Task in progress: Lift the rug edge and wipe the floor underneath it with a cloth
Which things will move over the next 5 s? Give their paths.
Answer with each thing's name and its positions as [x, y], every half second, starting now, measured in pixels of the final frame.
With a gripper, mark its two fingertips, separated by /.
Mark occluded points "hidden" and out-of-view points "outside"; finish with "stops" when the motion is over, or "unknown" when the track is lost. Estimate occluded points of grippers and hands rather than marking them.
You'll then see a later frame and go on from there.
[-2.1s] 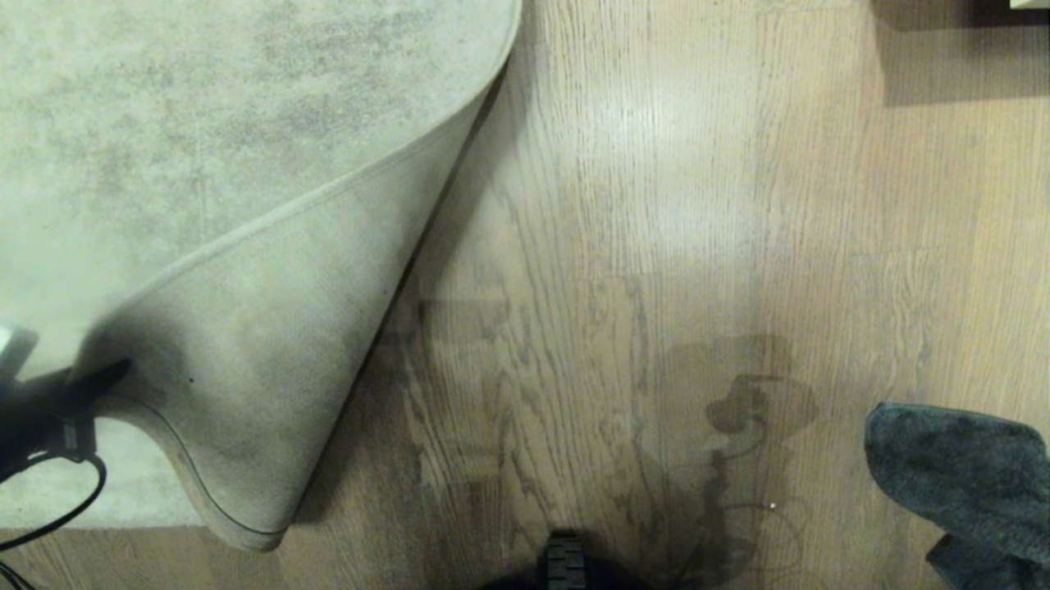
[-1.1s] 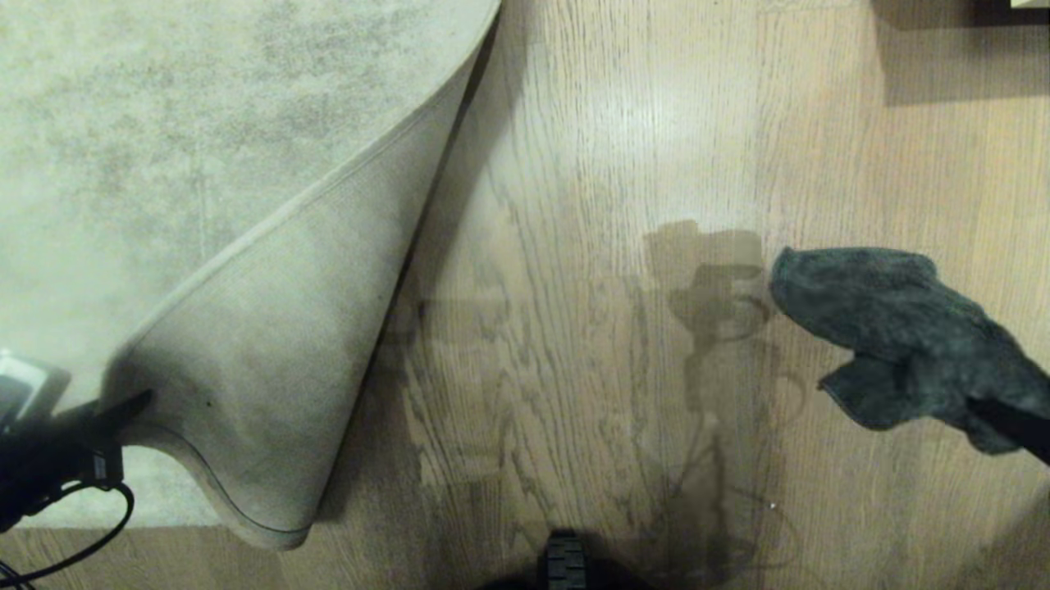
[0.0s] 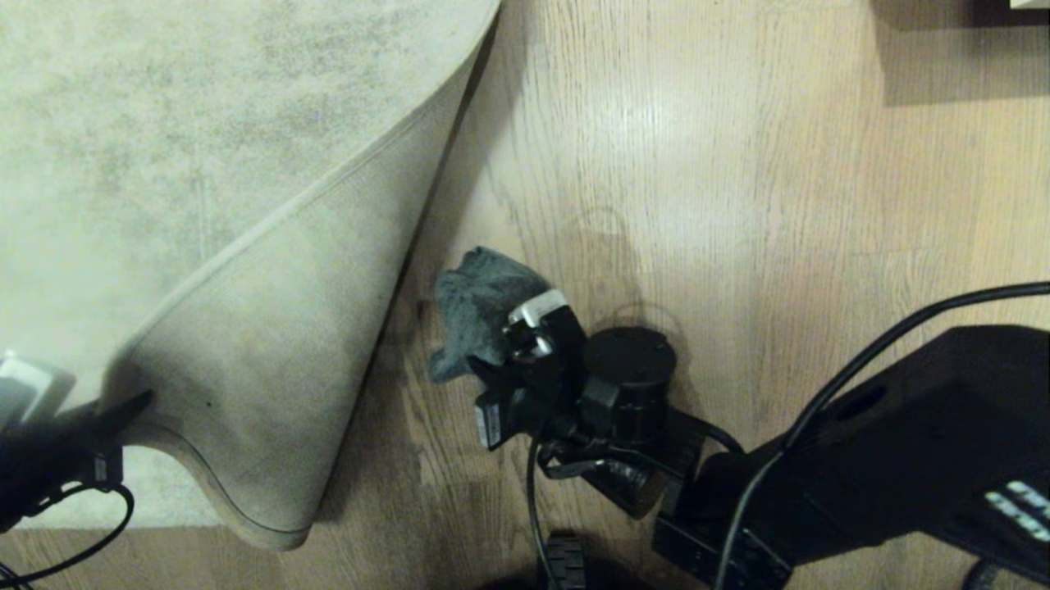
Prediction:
dark grey cloth: [491, 320] [452, 313] [469, 282] [499, 211] [490, 198] [435, 323] [428, 375] [448, 320] [491, 224] [495, 217] [434, 370]
robot's left gripper: [145, 386]/[152, 389] [144, 385]/[152, 388] [146, 388]/[153, 391] [149, 392]/[157, 395] [148, 391]/[156, 394] [148, 391]/[156, 394] [153, 406]/[161, 409] stops
robot's right gripper: [466, 375]/[469, 373] [430, 358]/[433, 357] [487, 288]/[490, 287] [521, 213]/[524, 212] [495, 218]/[498, 217] [396, 381]/[400, 379] [388, 459]/[391, 457] [451, 340]/[454, 339] [503, 223]/[506, 222] [464, 214]/[468, 213] [390, 439]/[394, 436]

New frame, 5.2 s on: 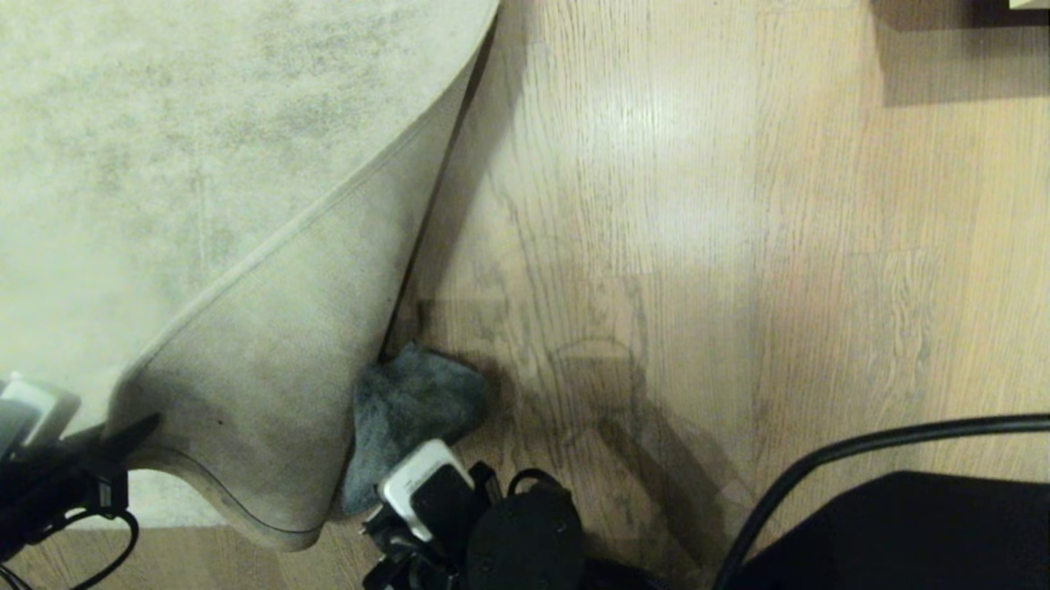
dark grey cloth: [410, 431] [413, 403] [449, 297] [478, 226] [461, 323] [433, 460] [445, 379] [459, 284] [488, 193] [542, 128] [655, 164]
robot's left gripper: [153, 409]/[161, 411] [155, 415]/[163, 418] [156, 416]/[164, 419] [156, 415]/[164, 418] [156, 416]/[164, 418] [158, 415]/[166, 418] [169, 423]/[176, 426] [171, 424]/[178, 427] [168, 419]/[175, 422] [172, 429]/[180, 432] [173, 429]/[180, 432]
robot's right gripper: [373, 506]/[376, 503] [370, 457]/[373, 455] [443, 305]/[446, 304] [448, 232]/[452, 231] [419, 419]/[423, 416] [400, 542]/[403, 539] [403, 434]/[406, 432] [445, 286]/[448, 285] [467, 195]/[470, 194] [528, 135]/[532, 134] [688, 174]/[691, 173]

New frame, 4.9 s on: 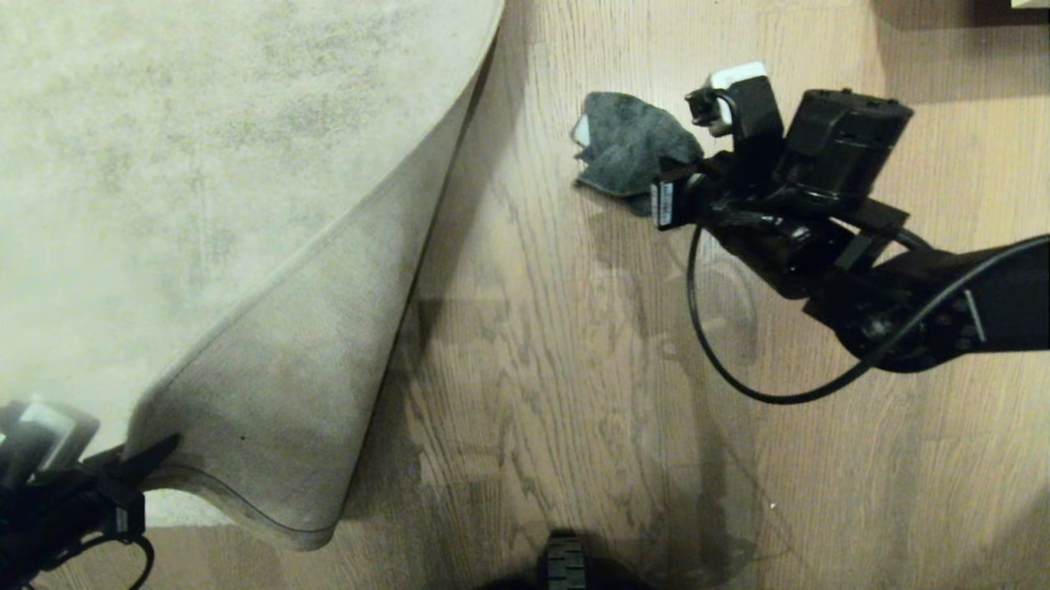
dark grey cloth: [637, 152] [777, 235] [918, 318] [1019, 413] [1015, 496] [993, 512] stops
robot's right gripper: [662, 168]/[665, 167] [872, 210]/[876, 210] [1042, 325]/[1047, 325] outside outside outside stops

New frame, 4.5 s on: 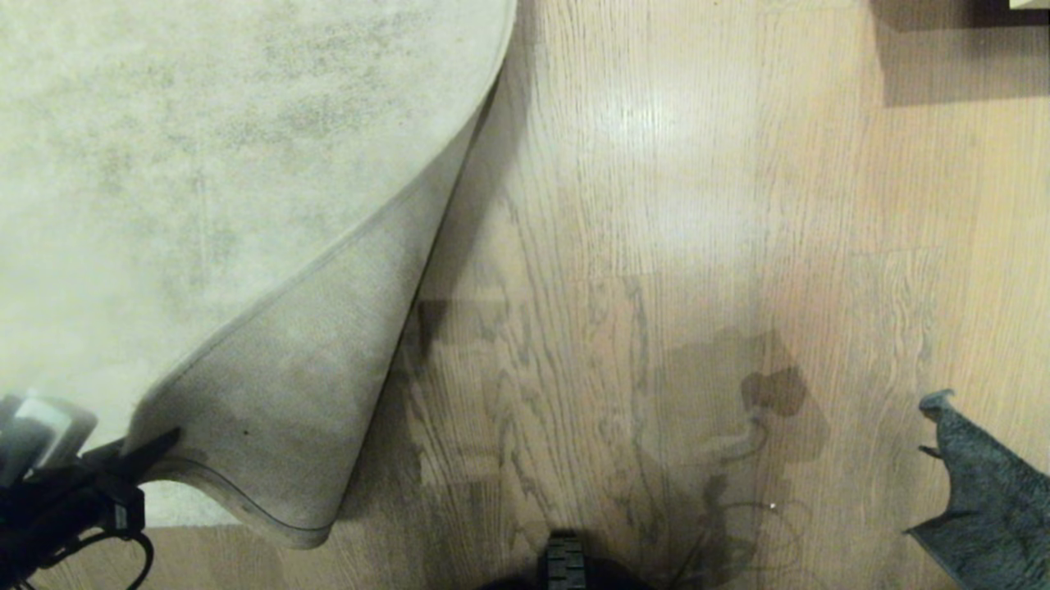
light grey rug: [221, 239] [232, 237] [242, 234] [247, 234] [252, 239] [264, 251] [276, 262] stops
robot's left gripper: [174, 421]/[181, 424] [171, 417]/[178, 420] [164, 412]/[180, 419] [126, 391]/[191, 411] [89, 383]/[179, 405] [71, 458]/[179, 480] [141, 511]/[192, 531] outside outside outside [409, 545]/[409, 547]

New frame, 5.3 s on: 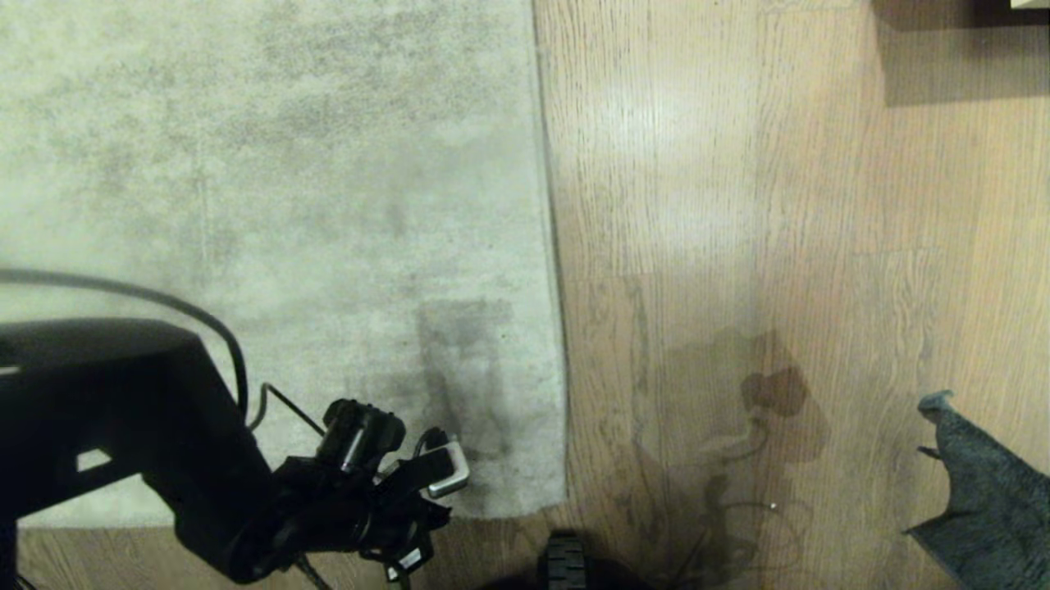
robot's left gripper: [456, 517]/[457, 519] [503, 518]/[503, 520] [514, 475]/[515, 477] [530, 477]/[530, 479] [528, 478]/[528, 480] [482, 482]/[483, 484] [353, 469]/[354, 471] [202, 534]/[204, 535] outside outside outside

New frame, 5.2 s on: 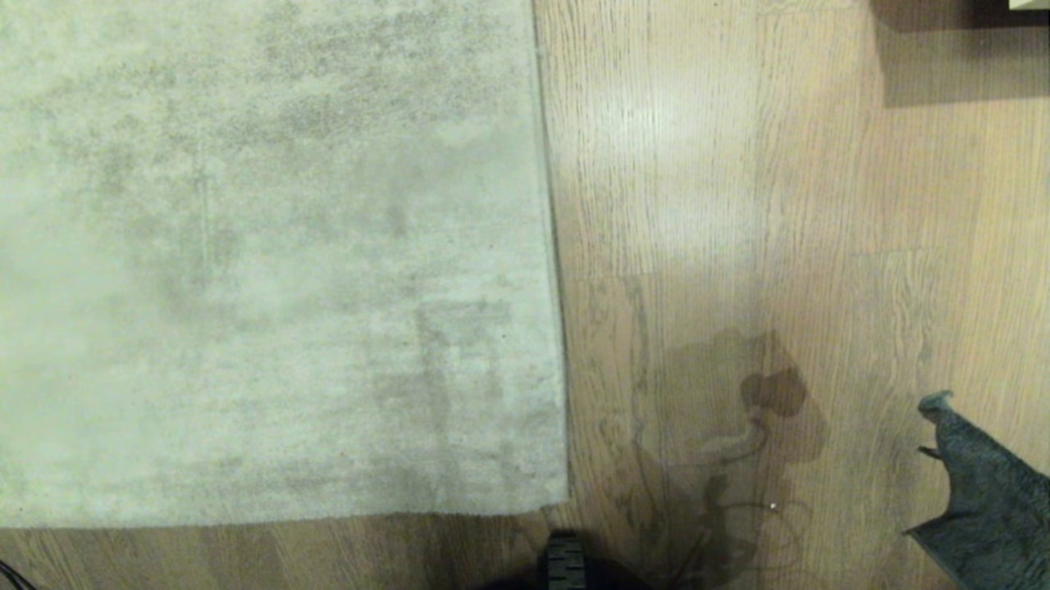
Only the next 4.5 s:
light grey rug: [276, 262] [276, 262] [276, 262] [276, 262] [276, 262] [276, 262] [277, 262] [255, 261] [224, 261] [192, 260]

